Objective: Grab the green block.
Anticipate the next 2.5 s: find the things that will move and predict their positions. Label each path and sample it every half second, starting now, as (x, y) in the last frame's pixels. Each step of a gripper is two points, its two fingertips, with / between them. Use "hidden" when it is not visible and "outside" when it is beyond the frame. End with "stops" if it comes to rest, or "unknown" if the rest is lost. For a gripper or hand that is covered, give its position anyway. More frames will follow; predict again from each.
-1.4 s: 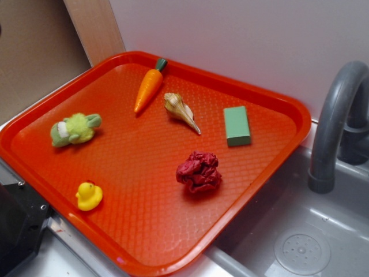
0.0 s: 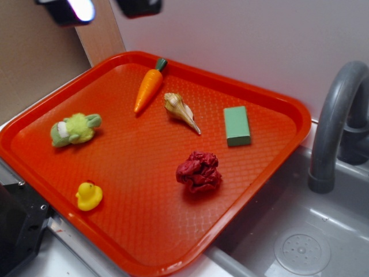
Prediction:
green block: (237, 126) (237, 126) (237, 126) (237, 126) (247, 123) (222, 101)
tan seashell: (180, 111) (180, 111) (180, 111) (179, 111) (170, 115) (166, 118)
black robot gripper: (86, 23)/(128, 17) (163, 54)/(209, 47) (194, 94)/(235, 88) (211, 123)/(252, 113) (230, 125)/(263, 120) (212, 97)/(239, 105)

